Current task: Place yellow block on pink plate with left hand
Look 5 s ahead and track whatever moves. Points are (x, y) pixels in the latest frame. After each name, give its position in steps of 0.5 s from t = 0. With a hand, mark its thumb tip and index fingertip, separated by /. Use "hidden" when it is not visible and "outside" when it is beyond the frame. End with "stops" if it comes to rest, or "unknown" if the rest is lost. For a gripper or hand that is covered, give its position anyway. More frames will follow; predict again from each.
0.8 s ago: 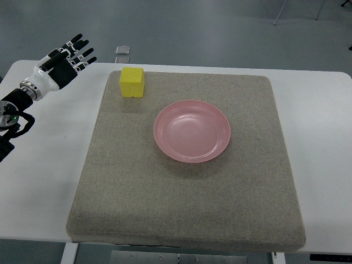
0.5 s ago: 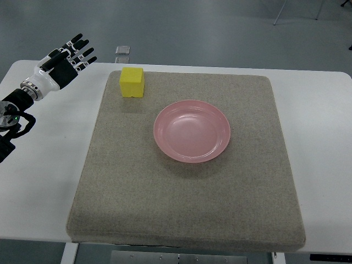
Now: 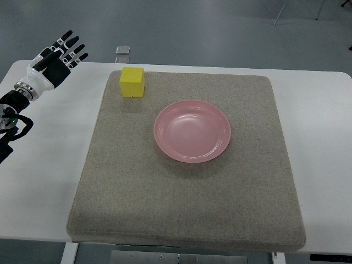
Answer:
yellow block: (132, 82) (132, 82) (132, 82) (132, 82) (132, 82) (132, 83) (131, 83) (131, 84) (136, 77) (158, 93) (180, 114)
black and white robot hand: (60, 53)/(71, 32) (78, 55)/(87, 29) (97, 57)/(102, 26) (114, 68)/(121, 34) (128, 90)/(142, 56) (128, 94)/(141, 62) (129, 93)/(139, 66) (130, 92)/(138, 70) (134, 83)/(143, 63) (153, 99)/(169, 78) (173, 120)/(193, 101)

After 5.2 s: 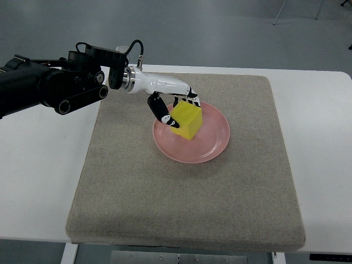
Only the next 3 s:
yellow block: (186, 120) (188, 124) (194, 130) stops
black and white robot hand: (179, 127)/(200, 108) (179, 129)/(203, 108) (174, 115)/(206, 79) (151, 53)/(165, 11) (118, 43)/(116, 9) (112, 61)/(110, 29) (115, 67)/(113, 39)

